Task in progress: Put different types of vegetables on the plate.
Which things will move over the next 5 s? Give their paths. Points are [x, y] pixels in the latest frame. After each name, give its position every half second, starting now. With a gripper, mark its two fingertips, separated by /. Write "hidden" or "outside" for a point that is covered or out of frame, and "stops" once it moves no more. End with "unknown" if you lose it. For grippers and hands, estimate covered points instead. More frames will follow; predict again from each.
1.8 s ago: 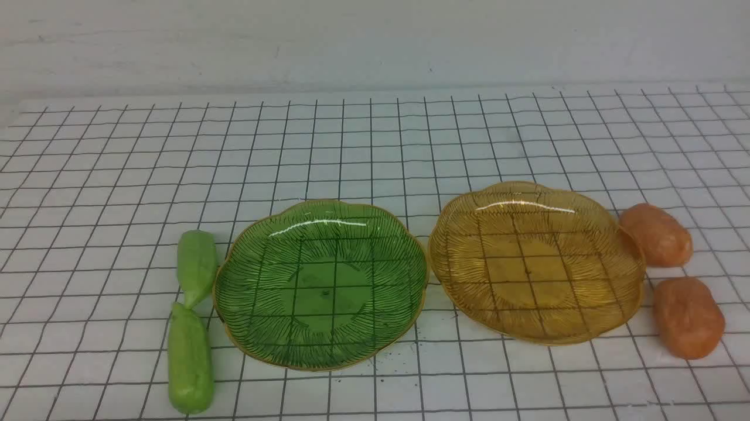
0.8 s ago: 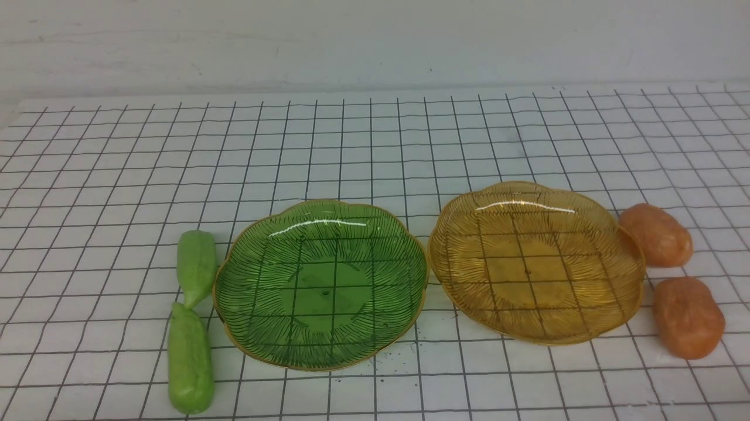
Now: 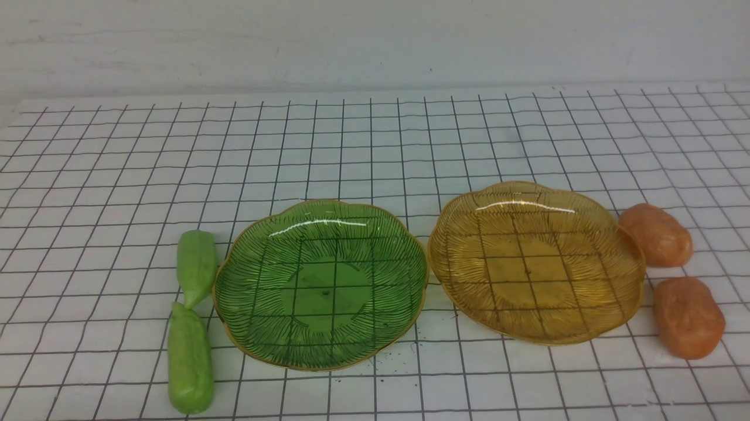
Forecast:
brown potato: [688, 317] [688, 317] [688, 317] [688, 317] [688, 317] [688, 317] [704, 296] [636, 272] [531, 257] [546, 267] [545, 271]
robot's left gripper: outside outside [109, 397]/[109, 397] [157, 338]/[157, 338] [161, 349]/[161, 349] [160, 339]/[161, 339] [155, 342]/[157, 342] [156, 343]/[157, 342] [156, 346]/[158, 346] [156, 351]/[158, 351] [155, 357]/[158, 357]
robot's right gripper: outside outside outside outside [749, 344]/outside [689, 304]/[746, 306] [679, 319]/[729, 319] [577, 235]/[620, 233] [521, 264]/[561, 259] [555, 224]/[613, 217] [634, 205]/[685, 201]

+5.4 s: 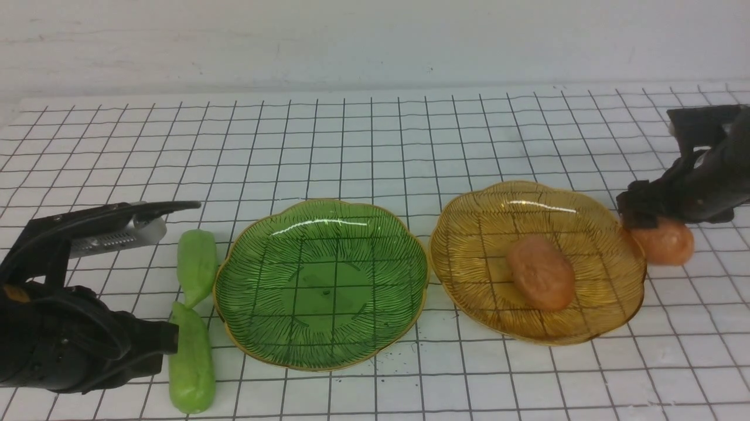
brown potato: [540, 272] [544, 271] [529, 276] [503, 284] [490, 289] stops
brown potato: [656, 234] [641, 221] [611, 249] [588, 278] [585, 283] stops
green gourd: [190, 359] [190, 359] [190, 359] [190, 359] [192, 356] [235, 296] [280, 243] [290, 274] [279, 280] stops
green gourd: [196, 267] [196, 267] [196, 267] [196, 267] [196, 265] [192, 271] [187, 278] [187, 278] [186, 273] [176, 245] [232, 236]
robot's left gripper: [155, 361]/[157, 361] [155, 363]/[157, 363] [147, 364]/[165, 362] [146, 361]/[188, 354] [171, 372]/[209, 363] [146, 338]/[184, 335] [284, 246]/[317, 242] [256, 204]/[304, 197] [165, 241]/[208, 223] [170, 233]/[200, 224] [274, 212]/[304, 206]
robot's right gripper: [632, 222]/[676, 217] [663, 172]/[712, 172] [568, 232]/[610, 232] [578, 211]/[638, 208] [613, 136]/[663, 135] [660, 128]/[711, 126] [670, 179]/[722, 177] [662, 215]/[713, 213] [656, 214]/[706, 213] stops

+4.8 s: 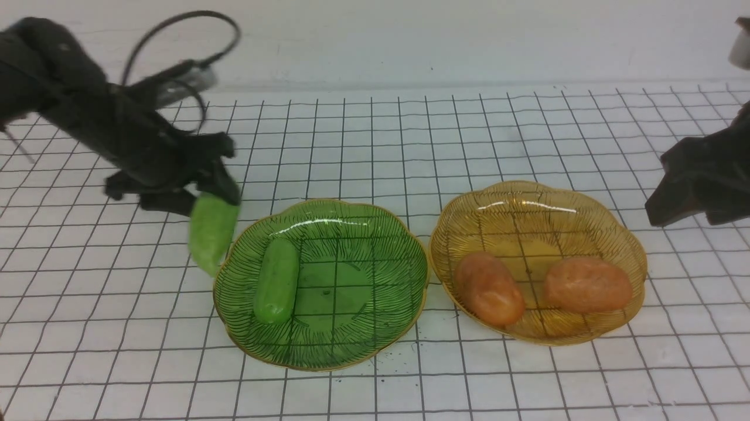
green gourd: [212, 229] [261, 247] [310, 265] [320, 269] stops
robot's left gripper: [205, 209]/[234, 199] [306, 224]/[341, 219] [306, 229]/[344, 225] [320, 233]/[340, 230] [330, 176]/[330, 176] [316, 152]/[316, 152] [277, 96]/[277, 96] [139, 66]/[139, 66] [18, 283]/[18, 283] [48, 309]/[48, 309] [72, 251]/[72, 251]
robot's right gripper: [655, 214]/[705, 213] [681, 203]/[727, 197] outside outside outside outside outside outside outside outside outside

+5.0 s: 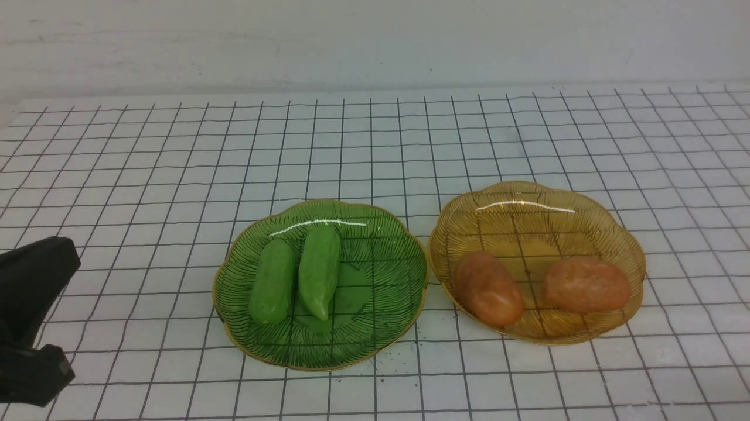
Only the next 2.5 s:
robot's left gripper: [72, 251]/[72, 251] [79, 265]/[79, 265] [26, 397]/[26, 397] outside outside outside

